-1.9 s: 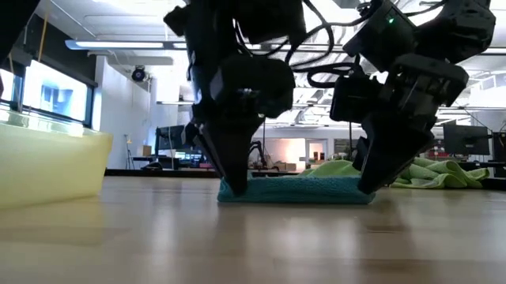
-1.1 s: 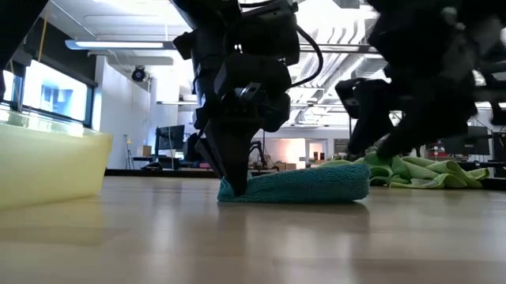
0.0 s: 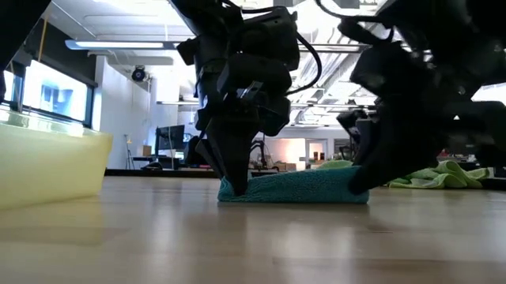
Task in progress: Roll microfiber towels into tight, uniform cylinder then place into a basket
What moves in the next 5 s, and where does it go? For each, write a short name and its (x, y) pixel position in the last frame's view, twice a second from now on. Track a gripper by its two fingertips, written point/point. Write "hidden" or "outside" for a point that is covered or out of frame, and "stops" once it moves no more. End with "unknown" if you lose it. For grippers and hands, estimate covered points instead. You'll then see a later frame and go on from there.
teal microfiber towel: (294, 187) (285, 174) (288, 179) (300, 184) (308, 185) (308, 185) (313, 187) (318, 188) (316, 189) (304, 190) (310, 188)
robot's left gripper: (239, 191)/(240, 191) (239, 142)/(240, 141) (230, 156)/(230, 155) (229, 147)/(226, 148) (274, 119)/(275, 121) (270, 152)/(274, 159) (264, 179)/(267, 183) (266, 189)/(267, 189) (260, 193)/(261, 192) (251, 212)/(252, 211) (256, 211)/(257, 210)
robot's right gripper: (352, 189)/(351, 189) (350, 196)/(350, 196) (350, 199)/(350, 199) (376, 201)/(376, 201) (379, 200)/(379, 201) (378, 200)/(378, 200) (378, 200)/(377, 200) (392, 198)/(392, 198) (392, 192)/(391, 194) (387, 168)/(370, 176) (416, 132)/(387, 130)

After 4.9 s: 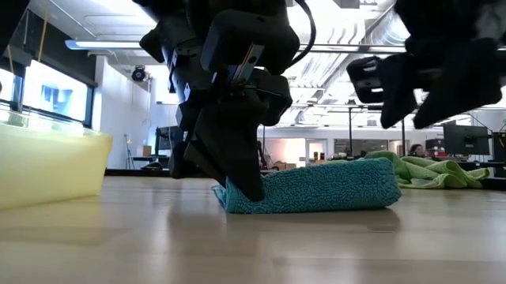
teal microfiber towel: (310, 188) (310, 188) (310, 188) (310, 188) (307, 192) (303, 195) (302, 192) (302, 191) (310, 191) (315, 190) (315, 189)
robot's left gripper: (255, 211)/(256, 210) (257, 211)/(258, 210) (259, 210)/(260, 208) (260, 209)/(261, 208) (261, 209)/(262, 208) (262, 198)/(263, 196) (213, 185)/(215, 180) (214, 124)/(213, 110) (260, 97)/(260, 92) (260, 129)/(258, 129) (267, 173)/(266, 179)
robot's right gripper: (412, 126)/(385, 125) (400, 167)/(373, 161) (400, 172)/(359, 162) (398, 132)/(361, 132) (397, 191)/(359, 184) (384, 229)/(355, 216) (374, 227)/(368, 224) (369, 225)/(365, 224) (369, 222)/(368, 224) (382, 208)/(381, 208) (377, 207)/(377, 207)

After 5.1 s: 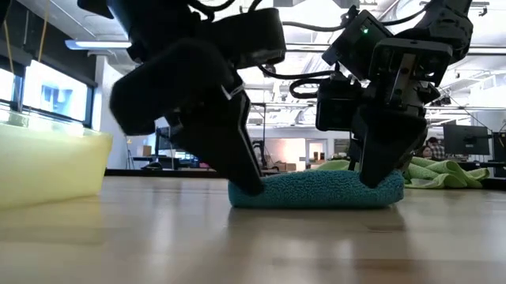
teal microfiber towel: (315, 189) (315, 190) (304, 192) (308, 195) (310, 189) (309, 190) (306, 194) (311, 194) (314, 189) (312, 185) (316, 176)
robot's left gripper: (268, 172)/(268, 178) (260, 189)/(261, 189) (259, 178)/(259, 178) (244, 208)/(244, 208) (245, 217)/(245, 217) (250, 215)/(250, 215) (255, 213)/(257, 212) (279, 199)/(283, 195) (242, 135)/(246, 120) (269, 92)/(268, 87) (282, 129)/(280, 133)
robot's right gripper: (377, 207)/(377, 207) (373, 204)/(373, 204) (377, 195)/(377, 195) (379, 196)/(374, 202) (399, 139)/(367, 143) (412, 173)/(376, 165) (394, 190)/(364, 179) (400, 226)/(378, 217) (400, 225)/(399, 225) (388, 218)/(388, 218) (383, 198)/(383, 198)

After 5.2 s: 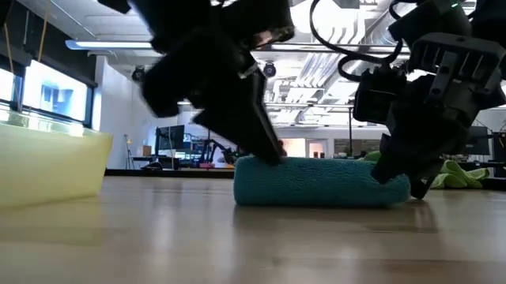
teal microfiber towel: (321, 181) (329, 189) (334, 190) (334, 190) (329, 191) (324, 190) (322, 188) (331, 188) (335, 189) stops
robot's left gripper: (288, 145)/(287, 151) (283, 186)/(283, 191) (288, 205)/(288, 205) (286, 215)/(288, 215) (287, 215)/(289, 215) (278, 197)/(286, 194) (241, 151)/(241, 143) (276, 113)/(277, 113) (282, 160)/(284, 169) (279, 193)/(283, 195) (263, 202)/(264, 201)
robot's right gripper: (395, 209)/(395, 209) (407, 210)/(407, 211) (412, 174)/(397, 186) (447, 168)/(411, 163) (415, 201)/(386, 191) (405, 222)/(389, 217) (401, 223)/(401, 222) (413, 210)/(413, 210) (408, 207)/(408, 207) (405, 205)/(404, 206) (410, 167)/(392, 173)

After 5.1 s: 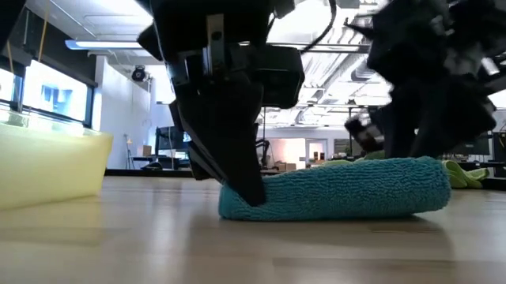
teal microfiber towel: (337, 191) (326, 188) (317, 187) (312, 187) (309, 189) (307, 191) (310, 187) (313, 183) (317, 180) (320, 185) (321, 189)
robot's left gripper: (256, 201)/(256, 200) (267, 197)/(268, 196) (276, 193)/(278, 191) (278, 193)/(280, 191) (280, 192)/(283, 190) (280, 192)/(282, 190) (262, 194)/(268, 184) (228, 165)/(229, 162) (251, 132)/(245, 137) (279, 146)/(277, 158) (273, 189)/(274, 198)
robot's right gripper: (414, 161)/(393, 165) (430, 164)/(391, 159) (401, 175)/(364, 159) (412, 169)/(377, 156) (383, 199)/(357, 182) (372, 212)/(359, 204) (372, 214)/(371, 213) (375, 216)/(375, 216) (390, 215)/(390, 215) (388, 213)/(387, 215) (388, 212)/(386, 214)

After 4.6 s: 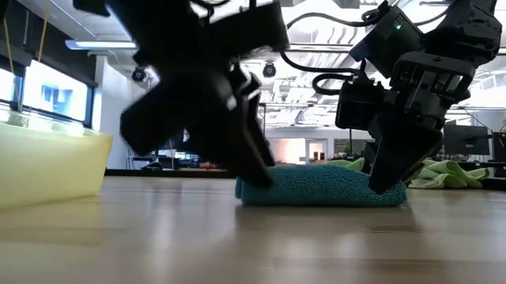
teal microfiber towel: (320, 186) (321, 189) (323, 186) (319, 187) (317, 188) (309, 185) (306, 182) (307, 185) (308, 187) (310, 183) (311, 181)
robot's left gripper: (278, 160)/(276, 174) (271, 195)/(273, 199) (276, 202)/(279, 200) (278, 201)/(281, 199) (279, 201)/(285, 196) (239, 174)/(243, 166) (265, 124)/(266, 119) (262, 166)/(262, 177) (245, 193)/(247, 194) (248, 190)/(252, 186) (252, 198)/(257, 192)
robot's right gripper: (388, 213)/(387, 215) (389, 206)/(384, 210) (419, 155)/(386, 158) (406, 177)/(376, 166) (382, 202)/(361, 188) (391, 212)/(390, 212) (392, 215)/(392, 215) (391, 211)/(390, 211) (386, 199)/(378, 202) (394, 161)/(371, 163) (394, 142)/(367, 132)

